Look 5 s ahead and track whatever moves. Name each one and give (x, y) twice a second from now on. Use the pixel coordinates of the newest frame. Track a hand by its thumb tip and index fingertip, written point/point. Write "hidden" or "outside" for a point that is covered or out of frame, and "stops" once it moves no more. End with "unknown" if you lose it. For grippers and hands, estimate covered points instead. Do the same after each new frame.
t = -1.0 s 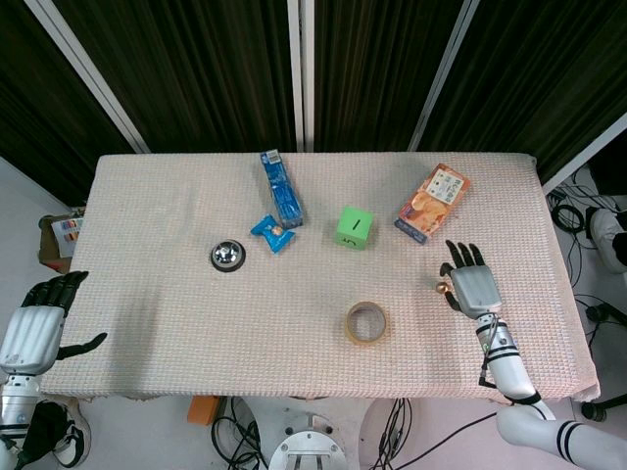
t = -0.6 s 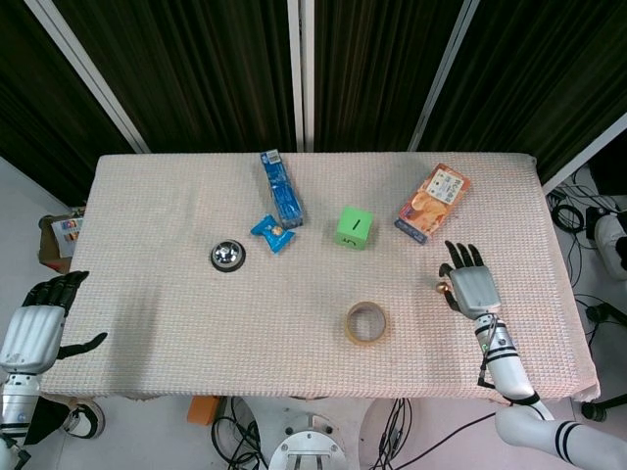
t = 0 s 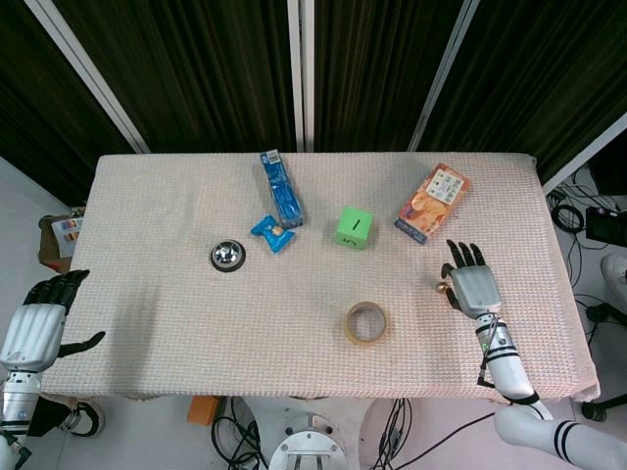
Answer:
small brass bell with red string: (442, 288) (442, 288) (442, 288) (442, 288) (445, 285) (453, 274) (453, 275) (446, 281) (452, 277) (448, 284) (446, 287)
right robot hand: (448, 289)/(444, 277) (446, 288)/(444, 281) (446, 287)/(444, 283) (446, 287)/(445, 283) (449, 284)/(447, 280) (456, 274)/(454, 269) (457, 274)/(455, 269) (452, 280)/(450, 275) (457, 277)/(455, 272) (452, 283)/(450, 278) (450, 287)/(448, 282)

